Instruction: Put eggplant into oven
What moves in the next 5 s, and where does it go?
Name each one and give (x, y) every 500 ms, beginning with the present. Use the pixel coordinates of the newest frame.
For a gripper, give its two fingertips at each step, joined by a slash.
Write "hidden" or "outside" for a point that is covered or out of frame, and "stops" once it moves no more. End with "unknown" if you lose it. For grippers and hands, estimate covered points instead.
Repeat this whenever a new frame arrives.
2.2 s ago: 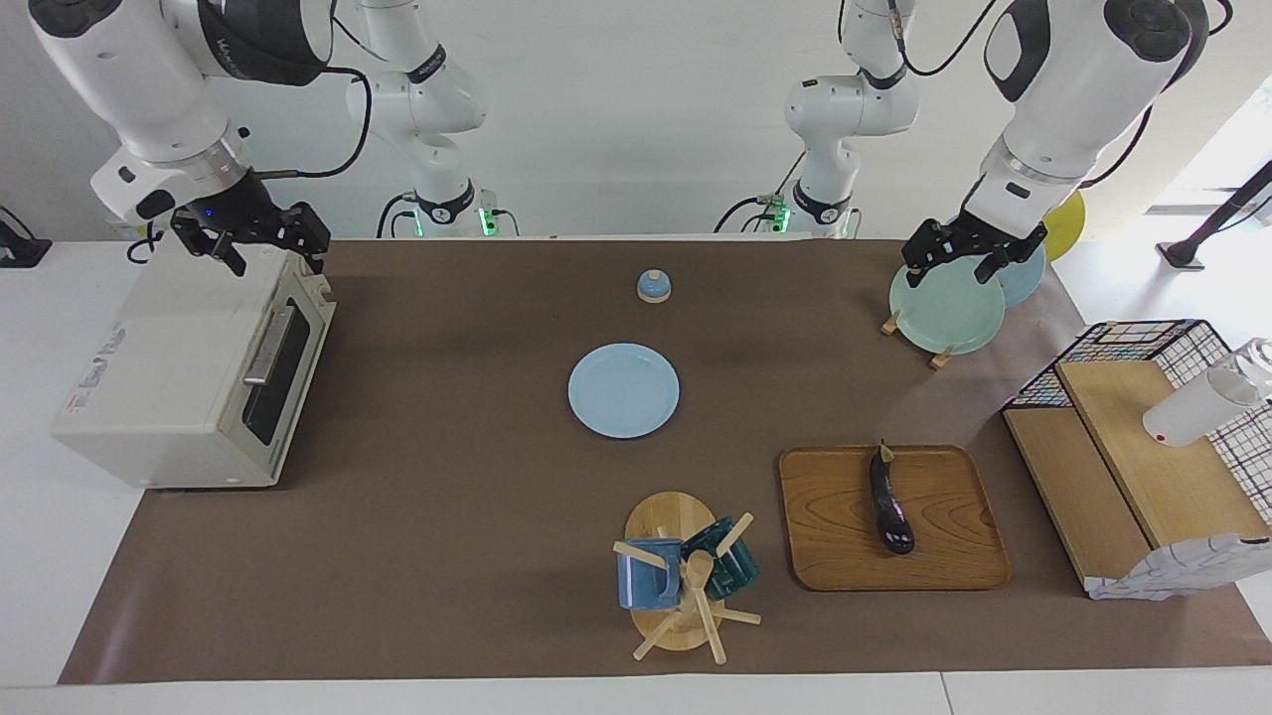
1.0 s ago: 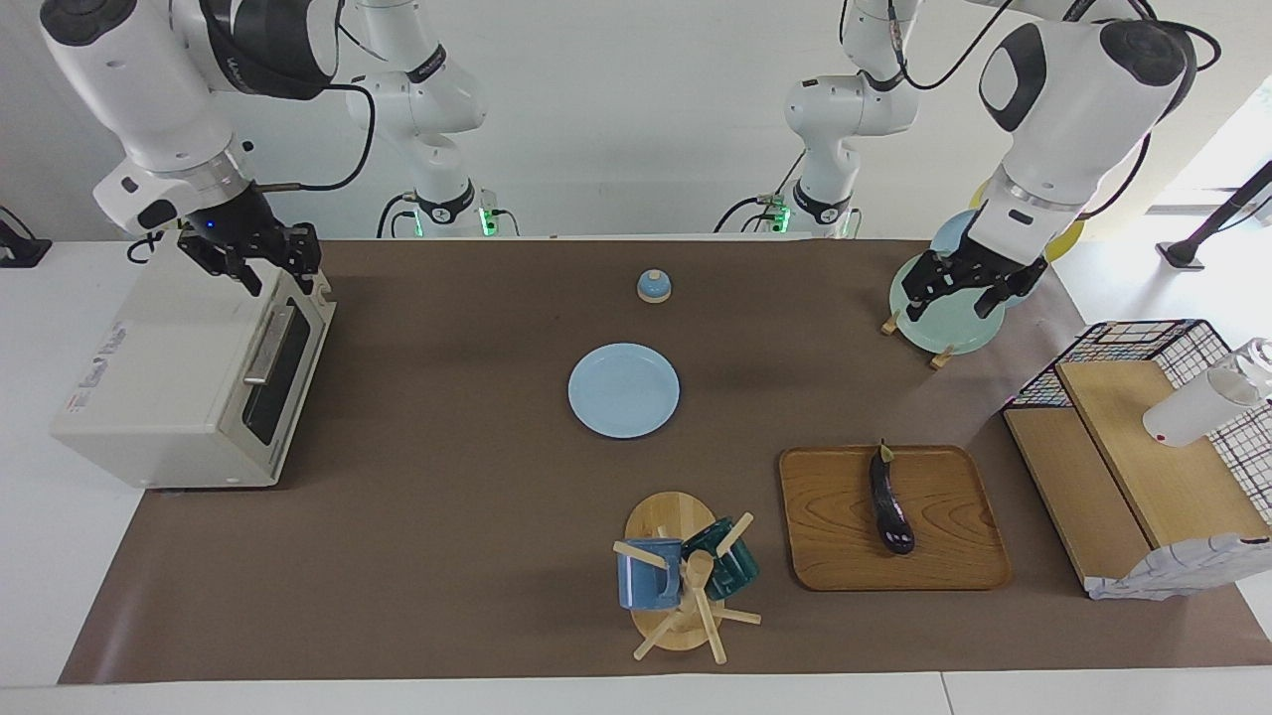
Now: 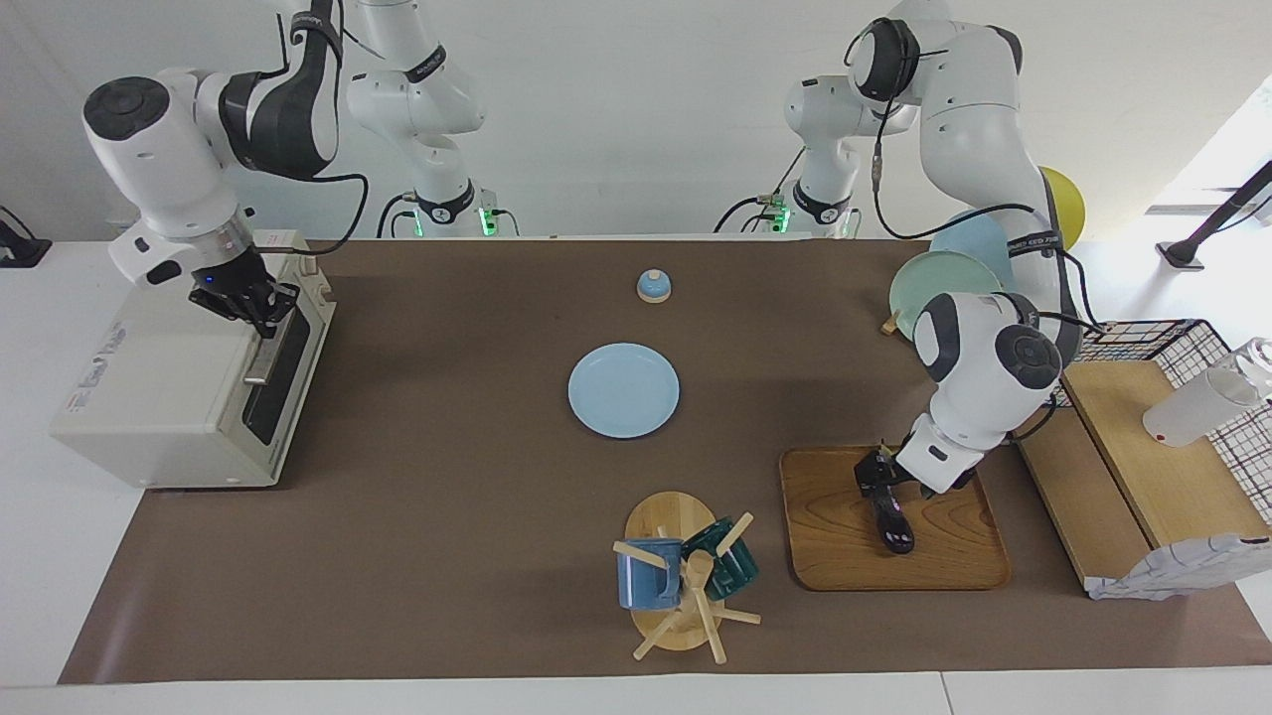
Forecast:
dark purple eggplant: (890, 505) (891, 505) (892, 506) (891, 471) (769, 404) (665, 376) (633, 377) (626, 385) stops
oven door with glass window: (282, 373) (284, 374) (306, 385) (329, 397) (339, 400) stops
robot's left gripper: (869, 495)/(925, 495) (860, 497)/(915, 501) (875, 499)/(893, 501) (873, 460)/(892, 461) (746, 389)/(766, 390) (642, 365)/(661, 368) (612, 374)/(628, 376) (610, 378)/(633, 381) (664, 372)/(720, 374) (852, 389)/(913, 389) (891, 334)/(954, 337)
robot's right gripper: (268, 333)/(268, 333) (273, 344)/(274, 344) (336, 360)/(336, 360) (390, 394)/(390, 394) (402, 407)/(403, 407) (426, 411)/(427, 411) (417, 404)/(443, 403) (395, 379)/(454, 373) (425, 379)/(483, 370) (590, 377)/(649, 372) (667, 398)/(717, 394)

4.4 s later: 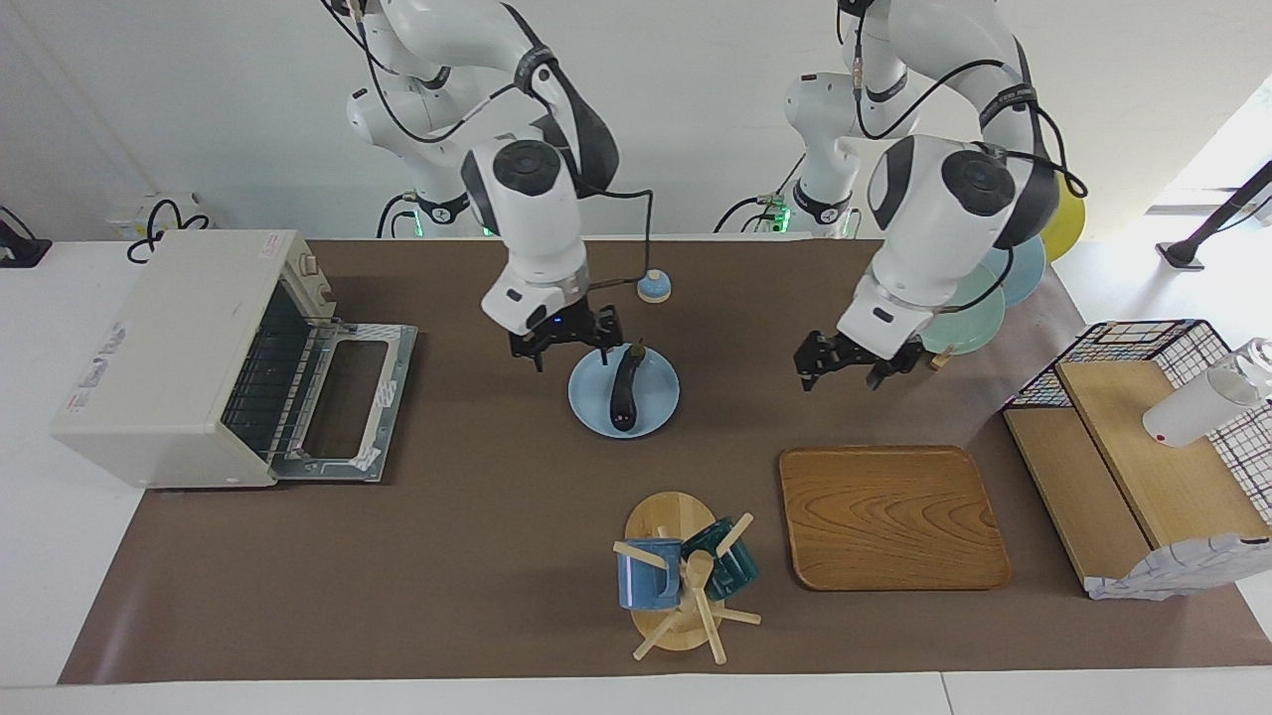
dark purple eggplant: (626, 389) (626, 389) (626, 389) (587, 400) (498, 371) (319, 374) (271, 381) (262, 386) (280, 380) stops
light blue plate: (624, 389) (624, 389) (624, 389) (602, 392) (499, 370) (347, 368) (298, 372) (283, 373) stops
robot's left gripper: (813, 388)/(874, 386) (890, 355)/(953, 357) (890, 301)/(953, 303) (916, 285)/(982, 285) (903, 288)/(970, 289) (899, 295)/(964, 295) (900, 286)/(964, 287) (900, 286)/(965, 287) (901, 287)/(966, 288) (912, 288)/(976, 288) (912, 288)/(977, 288)
robot's right gripper: (543, 369)/(603, 364) (664, 398)/(717, 394) (663, 405)/(691, 403) (654, 386)/(655, 386) (556, 366)/(558, 366) (404, 351)/(406, 350) (348, 354)/(349, 353) (339, 360)/(346, 359) (363, 362)/(379, 359) (411, 399)/(412, 399) (416, 408)/(416, 408)

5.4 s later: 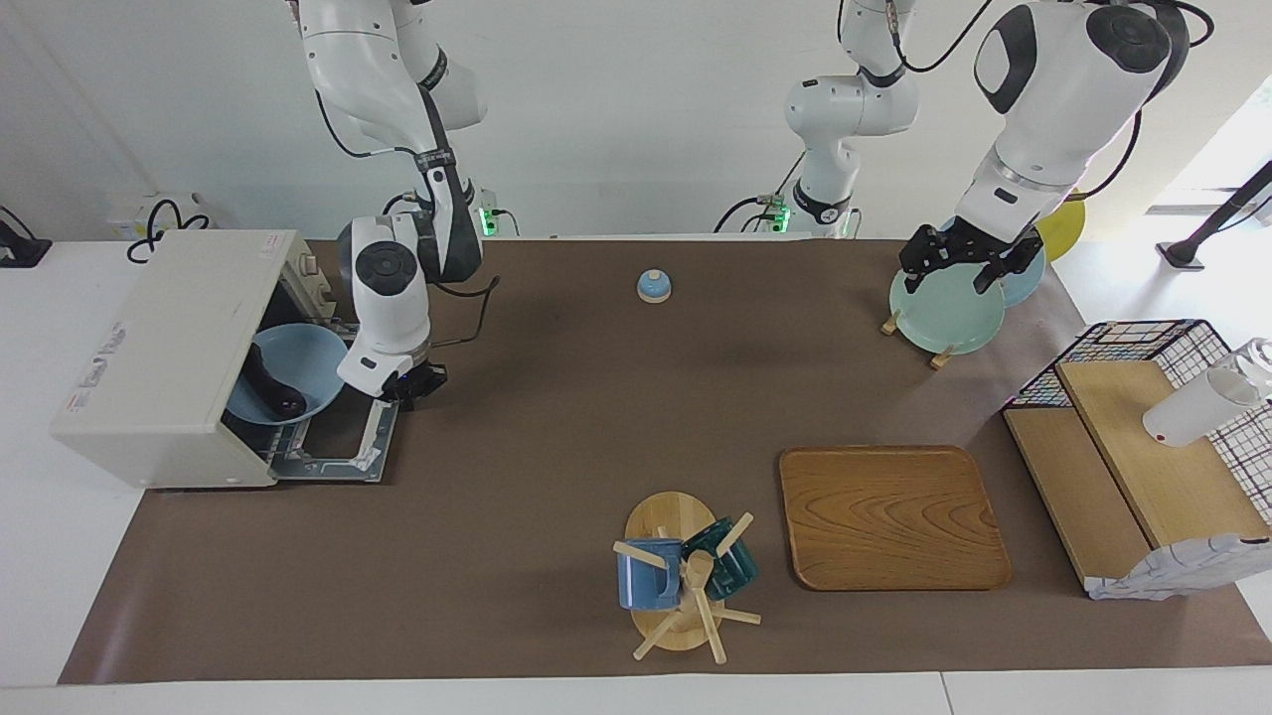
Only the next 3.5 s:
light blue plate: (284, 373) (269, 370) (237, 369) stops
oven door with glass window: (346, 401) (327, 396) (283, 374) stops
robot's right gripper: (407, 407)/(407, 407) (388, 390)/(388, 390) (259, 351)/(259, 351) (281, 329)/(301, 323) (279, 293)/(350, 281) (283, 295)/(352, 285) (273, 286)/(344, 280) unknown

